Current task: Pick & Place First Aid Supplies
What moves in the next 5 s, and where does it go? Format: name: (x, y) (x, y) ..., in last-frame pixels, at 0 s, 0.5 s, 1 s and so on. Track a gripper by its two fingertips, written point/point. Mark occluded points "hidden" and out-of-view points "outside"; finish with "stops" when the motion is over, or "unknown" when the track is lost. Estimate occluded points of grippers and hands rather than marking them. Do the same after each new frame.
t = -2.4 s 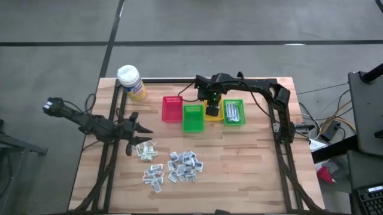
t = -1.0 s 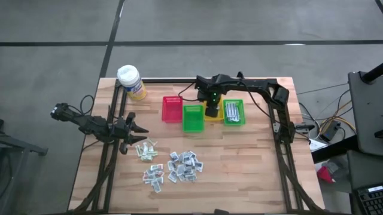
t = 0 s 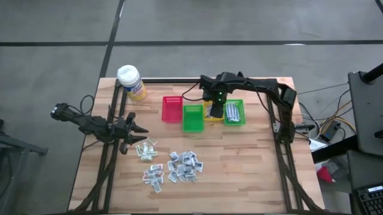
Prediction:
robot's right gripper: (216, 109)/(216, 107) (212, 119)/(212, 116) (210, 138)/(209, 135) (202, 152)/(202, 149) (198, 160)/(199, 156) (196, 166)/(197, 162) (197, 169)/(198, 163) (199, 166)/(200, 160) (196, 165)/(197, 160) (194, 166)/(196, 163) (192, 165)/(194, 162)

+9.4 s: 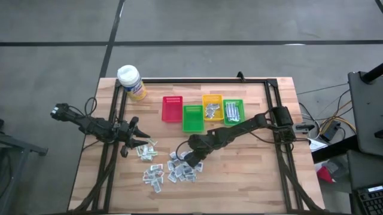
robot's right gripper: (190, 162)/(190, 162) (192, 163)/(192, 163) (201, 158)/(201, 158) (201, 151)/(201, 151) (207, 125)/(207, 125) (214, 104)/(214, 104) (215, 112)/(215, 111) (211, 128)/(211, 128) stops

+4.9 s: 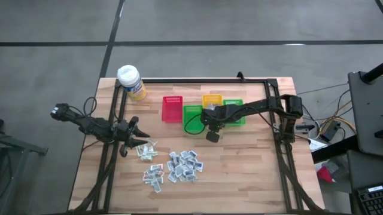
robot's right gripper: (210, 127)/(210, 127) (212, 135)/(212, 135) (214, 138)/(214, 138) (215, 142)/(216, 140) (214, 145)/(214, 140) (213, 145)/(213, 140) (213, 142)/(213, 137) (214, 140)/(214, 139) (214, 140)/(214, 140) (213, 145)/(213, 145) (209, 142)/(209, 142)

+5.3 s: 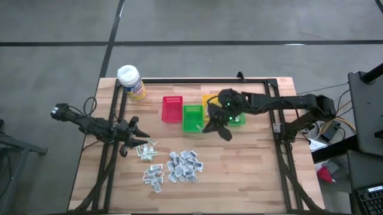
small white sachet: (200, 128) (203, 107) (209, 94) (213, 94) hidden hidden hidden hidden (212, 113) hidden hidden
robot's right gripper: (203, 132)/(203, 132) (201, 110)/(201, 110) (211, 97)/(211, 97) (216, 97)/(216, 97) (215, 106)/(215, 106) (214, 113)/(214, 113) (214, 115)/(214, 115) (214, 115)/(214, 115) (213, 112)/(212, 108) (199, 115)/(198, 110) (187, 132)/(186, 127)

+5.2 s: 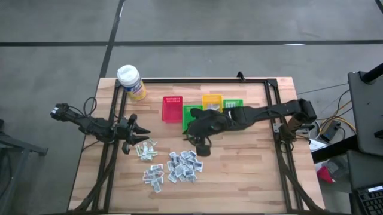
robot's right gripper: (184, 139)/(183, 134) (184, 149)/(183, 145) (193, 158)/(192, 153) (192, 164)/(192, 157) (187, 161)/(186, 154) (188, 159)/(187, 153) (188, 155)/(187, 150) (188, 153)/(187, 150) (188, 153)/(187, 149) (187, 154)/(186, 149) (185, 155)/(183, 149)

